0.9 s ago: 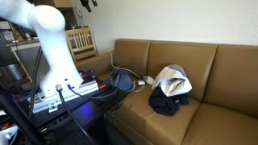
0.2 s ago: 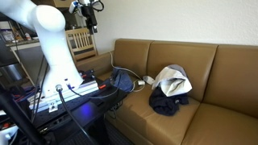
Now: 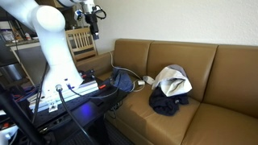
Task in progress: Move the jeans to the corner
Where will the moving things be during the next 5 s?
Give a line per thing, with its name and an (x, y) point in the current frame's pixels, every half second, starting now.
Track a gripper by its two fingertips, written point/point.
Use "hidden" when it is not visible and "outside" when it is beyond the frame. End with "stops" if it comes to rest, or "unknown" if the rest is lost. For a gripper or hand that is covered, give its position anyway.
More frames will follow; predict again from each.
blue jeans: (122, 80) (122, 80) (122, 80) (122, 80) (122, 80) (122, 80) (122, 80) (122, 80) (122, 81) (123, 79) (119, 70)
black robot gripper: (95, 40)/(98, 39) (96, 43)/(99, 42) (100, 55)/(104, 54) (104, 62)/(108, 61) (107, 69)/(112, 67) (111, 76)/(115, 74) (113, 81)/(117, 79) (115, 85)/(119, 83) (119, 87)/(121, 86) (121, 79)/(122, 78) (116, 62)/(117, 61)

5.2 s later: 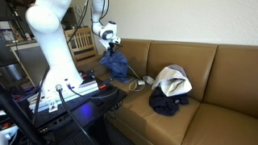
blue jeans: (117, 66) (115, 64) (114, 63) (113, 62) (114, 61) (113, 62) (110, 64) (114, 64) (116, 68) stops
black robot gripper: (112, 54)/(114, 54) (110, 53)/(111, 52) (108, 51)/(109, 50) (107, 49)/(109, 48) (108, 46)/(109, 46) (106, 49)/(107, 48) (102, 53)/(104, 53) (112, 53)/(113, 52) (115, 60)/(117, 59) (116, 59)/(119, 56) (118, 55)/(120, 52)

